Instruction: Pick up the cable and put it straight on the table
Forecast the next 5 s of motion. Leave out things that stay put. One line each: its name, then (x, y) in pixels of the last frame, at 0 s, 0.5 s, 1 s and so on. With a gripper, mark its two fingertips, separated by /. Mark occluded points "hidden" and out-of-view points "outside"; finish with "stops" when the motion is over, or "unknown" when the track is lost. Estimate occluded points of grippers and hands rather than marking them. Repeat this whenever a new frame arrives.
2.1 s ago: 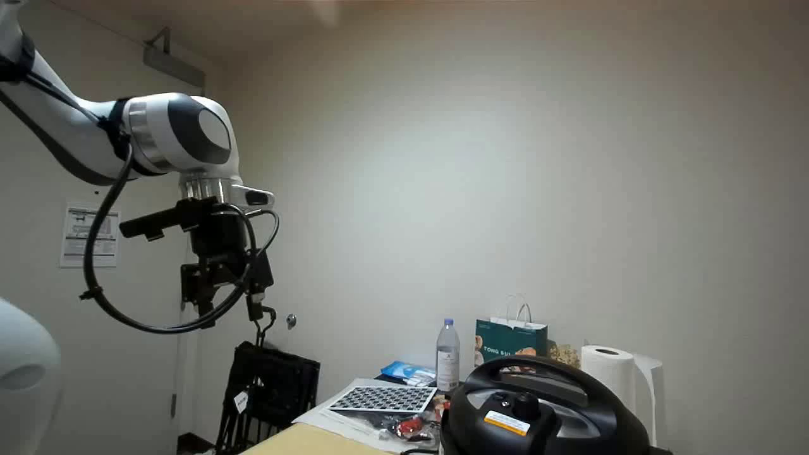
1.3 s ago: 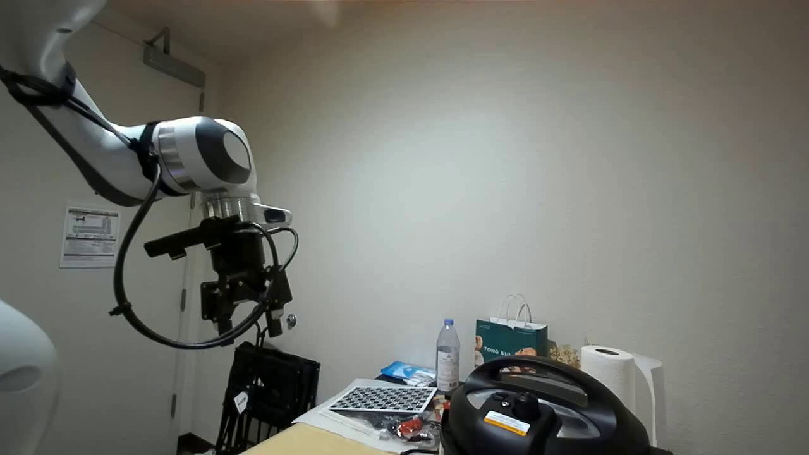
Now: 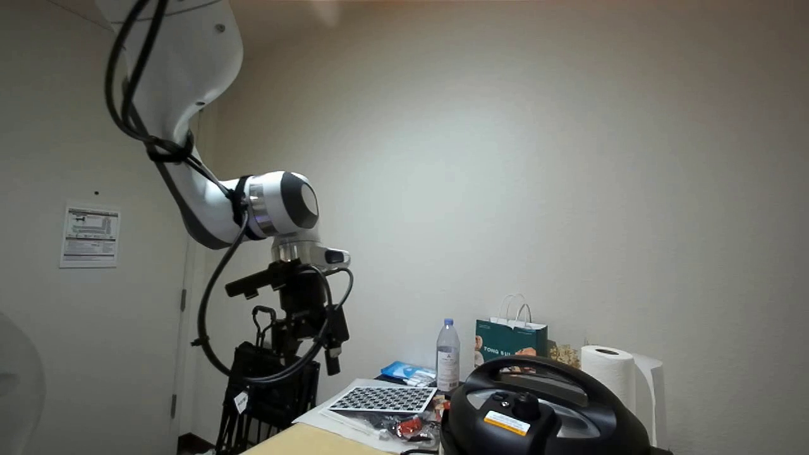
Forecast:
gripper: (334, 374)/(296, 380) (372, 391)/(333, 396) (360, 396)/(319, 400) (369, 430)/(327, 440) (377, 433)/(336, 444) (392, 448)/outside outside outside outside outside outside

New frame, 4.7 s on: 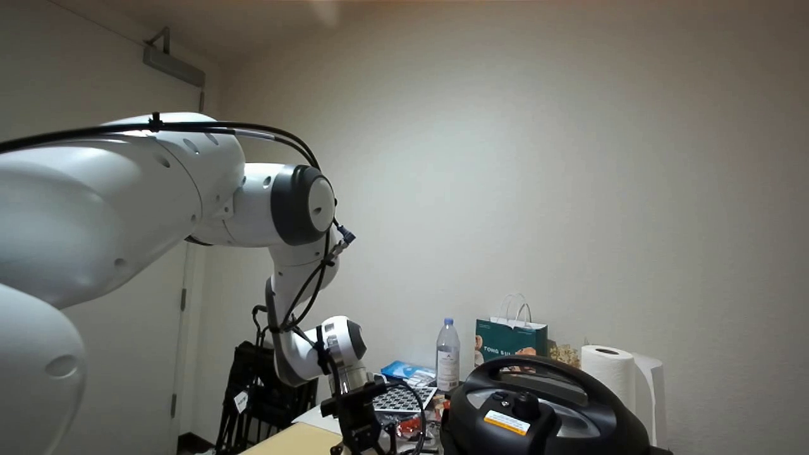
black power cable: (421, 452) (421, 452) (421, 452) (421, 452) (421, 452) (421, 452) (421, 452) (410, 448) (411, 447) (392, 446) (380, 446)

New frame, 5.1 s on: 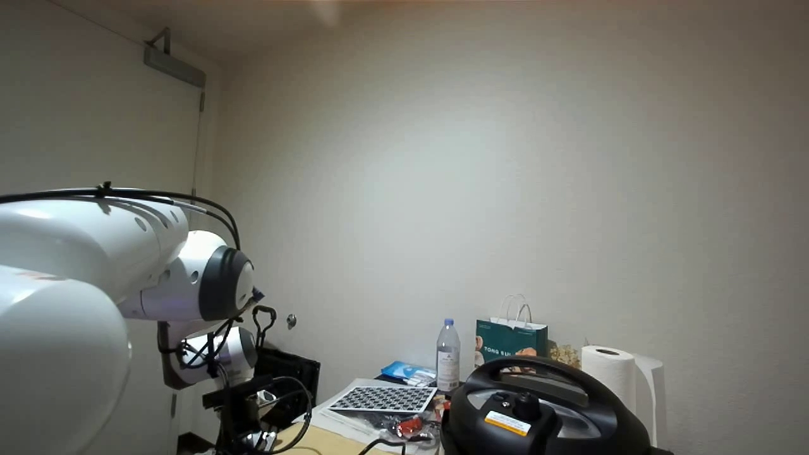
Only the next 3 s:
black power cable: (378, 446) (358, 447) (349, 446) (332, 453) (310, 444) (313, 450) (313, 451)
gripper: outside outside (214, 452)/outside (193, 451)/(186, 454) (197, 441)/(177, 451) (208, 405)/(170, 423) (208, 384)/(167, 404)

